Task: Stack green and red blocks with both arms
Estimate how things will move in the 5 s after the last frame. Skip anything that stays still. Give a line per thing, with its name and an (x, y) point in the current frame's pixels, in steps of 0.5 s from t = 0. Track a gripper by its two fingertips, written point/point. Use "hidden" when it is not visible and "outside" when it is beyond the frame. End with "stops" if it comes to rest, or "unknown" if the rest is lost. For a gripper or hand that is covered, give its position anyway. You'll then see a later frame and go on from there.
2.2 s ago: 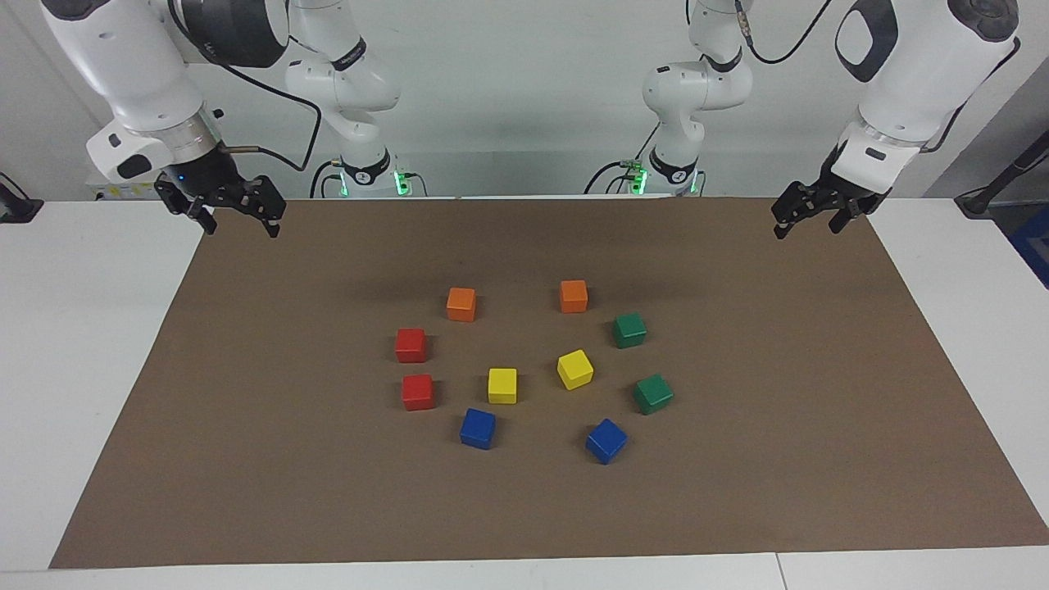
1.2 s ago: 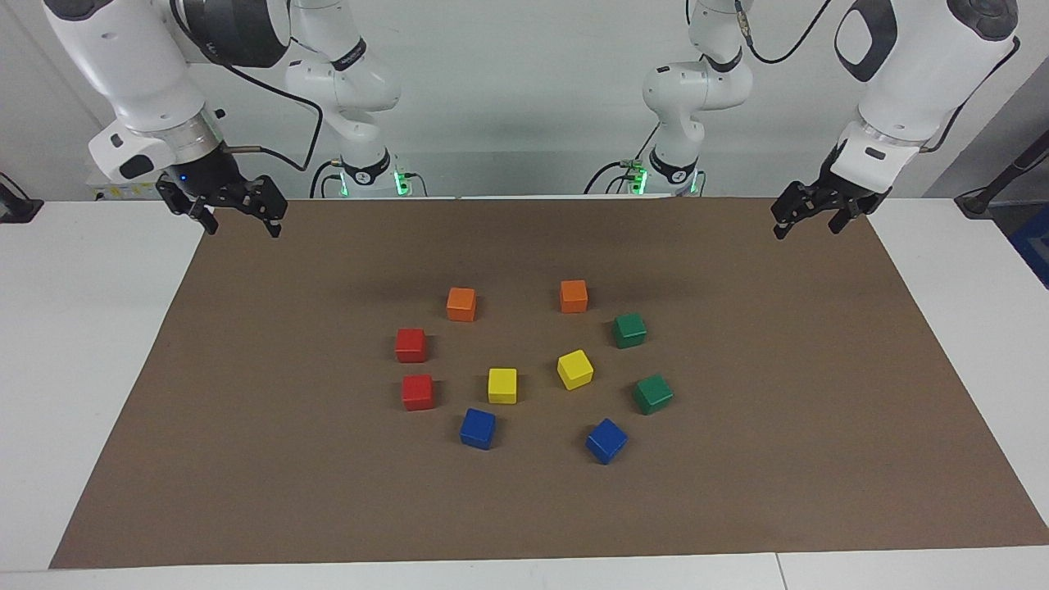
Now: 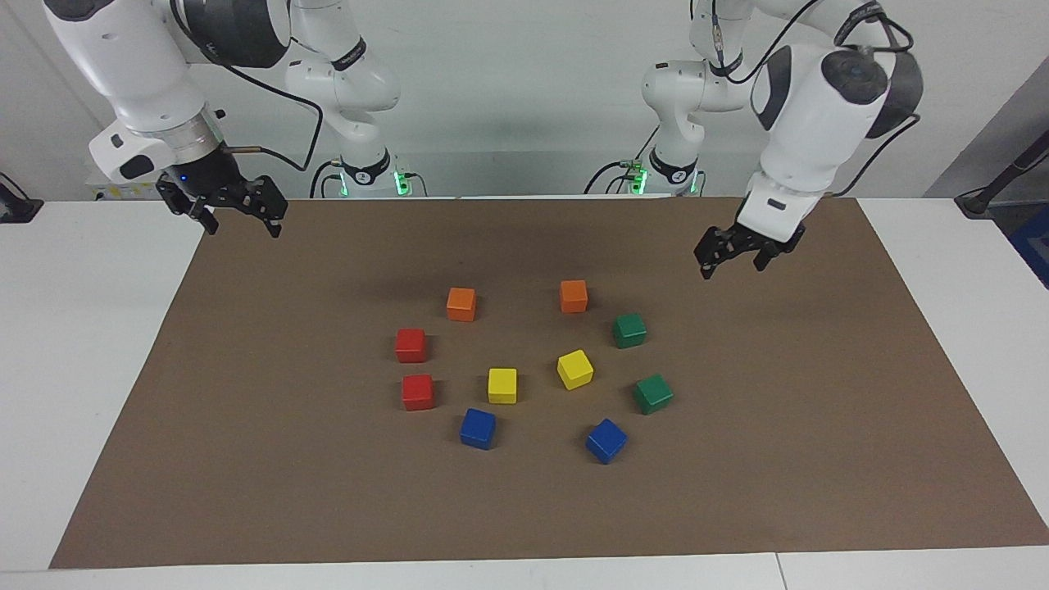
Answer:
green block: (629, 331) (629, 331) (629, 331) (629, 331) (629, 331) (631, 331) (669, 333) (740, 338) (782, 344) (791, 353) (788, 354)
robot's left gripper: (672, 300)/(719, 294) (630, 320)/(673, 312) (625, 331)/(665, 321) (613, 334)/(653, 322) (612, 336)/(651, 325) (616, 336)/(645, 328) (646, 337)/(669, 330) (735, 343)/(759, 340) (772, 344)/(796, 342) (777, 355)/(801, 352) (774, 356)/(798, 353)
robot's right gripper: (215, 230)/(274, 233) (218, 230)/(276, 233) (223, 232)/(282, 234) (295, 272)/(351, 271) (332, 302)/(385, 301) (357, 313)/(407, 312) (368, 319)/(417, 316) (382, 329)/(429, 327) (386, 340)/(432, 337) stops

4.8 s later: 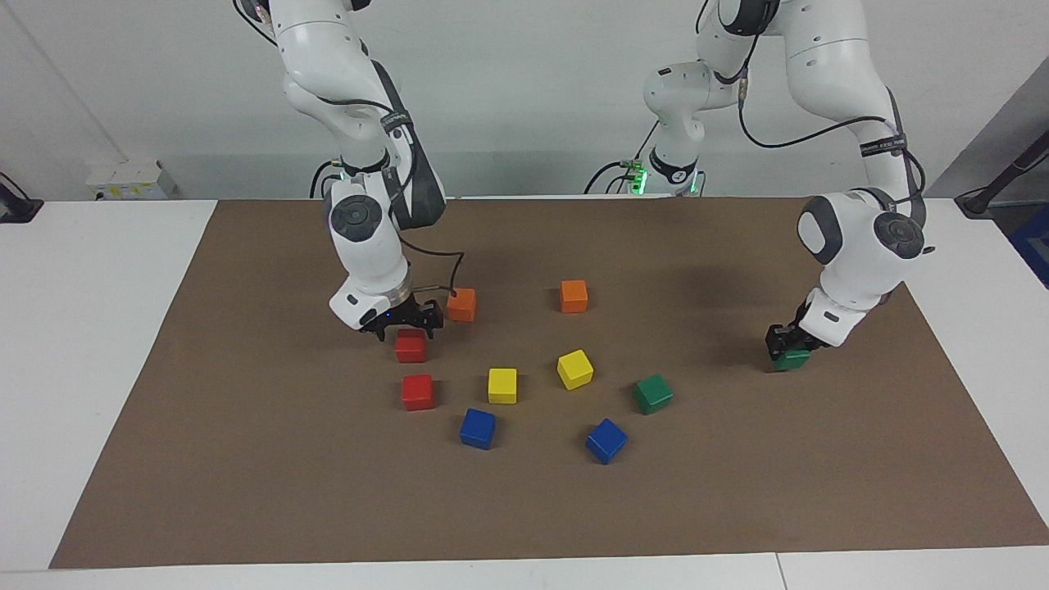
red block: (410, 344) (410, 344) (403, 340) (381, 336) (312, 346) (286, 352) (289, 351) stops
robot's left gripper: (775, 355)/(800, 353) (770, 356)/(794, 354) (767, 357)/(801, 353) (771, 362)/(814, 357) (700, 369)/(743, 357) (646, 389)/(686, 371) (648, 400)/(686, 379) (639, 402)/(677, 383) (639, 402)/(676, 383) (635, 401)/(672, 381) (630, 401)/(667, 382)
robot's right gripper: (385, 341)/(429, 339) (390, 351)/(434, 349) (401, 353)/(426, 352) (344, 346)/(372, 346) (271, 356)/(299, 355) (281, 364)/(308, 362) (282, 362)/(308, 359) (282, 359)/(308, 355) (283, 359)/(309, 356) (280, 358)/(312, 354) (259, 354)/(310, 350)

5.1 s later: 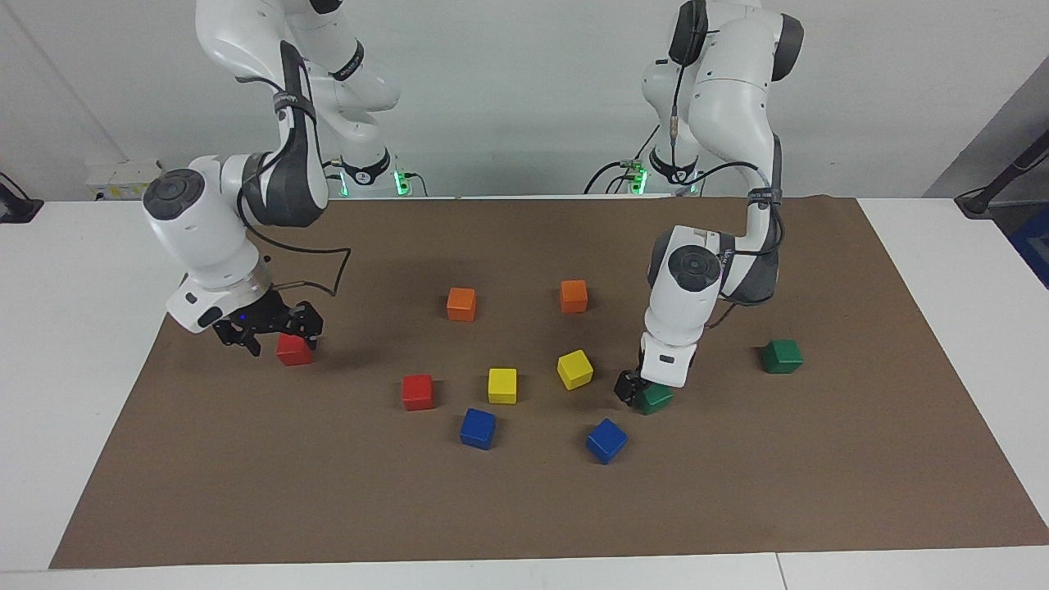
green block: (652, 393) (652, 395) (725, 370) (807, 344) (809, 344) (805, 346) stops
red block: (418, 392) (418, 392) (418, 392) (418, 392) (418, 392) (418, 392) (418, 392) (417, 391) (397, 387) (313, 373) (280, 356)
robot's left gripper: (630, 401)/(667, 382) (641, 399)/(663, 387) (707, 372)/(732, 363) (788, 344)/(815, 342) (788, 342)/(815, 343) (786, 343)/(813, 344) (786, 344)/(812, 344) (785, 344)/(811, 344) (783, 344)/(809, 344) (783, 344)/(809, 344) (775, 341)/(819, 341)
robot's right gripper: (259, 352)/(311, 346) (286, 357)/(343, 347) (340, 378)/(396, 369) (384, 391)/(437, 383) (381, 405)/(431, 399) (386, 400)/(435, 394) (390, 395)/(437, 391) (400, 395)/(432, 393) (388, 388)/(418, 389) (294, 373)/(327, 370) (259, 356)/(291, 354)

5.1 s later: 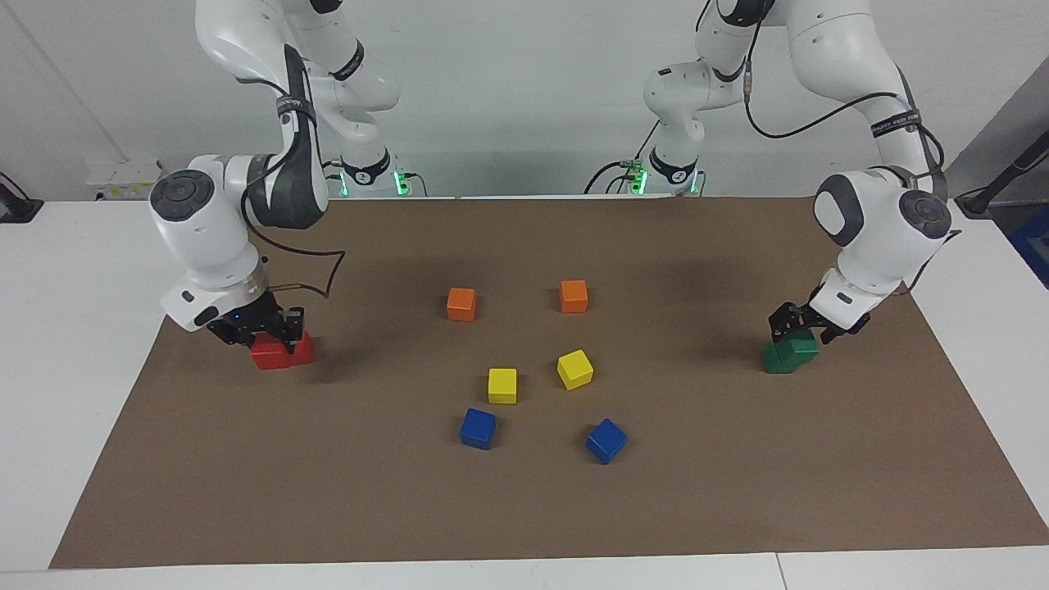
red block: (270, 351) (279, 345) (281, 338) stops
robot's left gripper: (778, 337)/(824, 338) (801, 291)/(851, 292) (807, 241)/(859, 241) (800, 230)/(854, 231) (793, 238)/(847, 238) stops
robot's right gripper: (258, 351)/(290, 350) (271, 345)/(300, 343) (270, 337)/(298, 336) stops

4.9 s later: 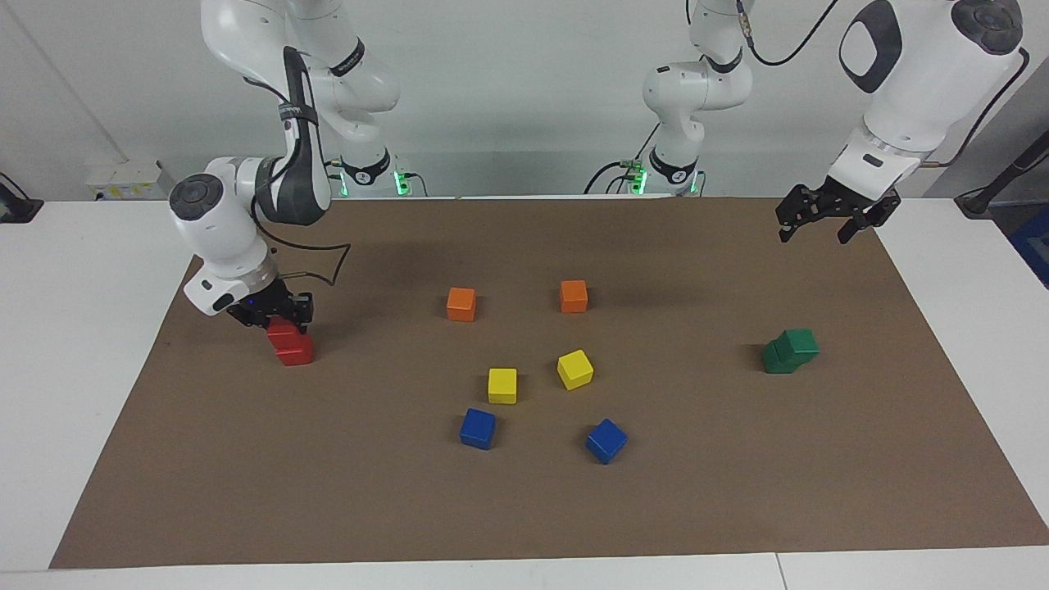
robot's right gripper: (274, 333)/(302, 331) (274, 334)/(301, 333) (273, 335)/(300, 333) (273, 335)/(300, 333) (273, 335)/(300, 333) (264, 333)/(309, 331) (248, 335)/(298, 333) (216, 283)/(277, 278) (208, 244)/(271, 240) (208, 227)/(271, 223) (195, 227)/(258, 224)

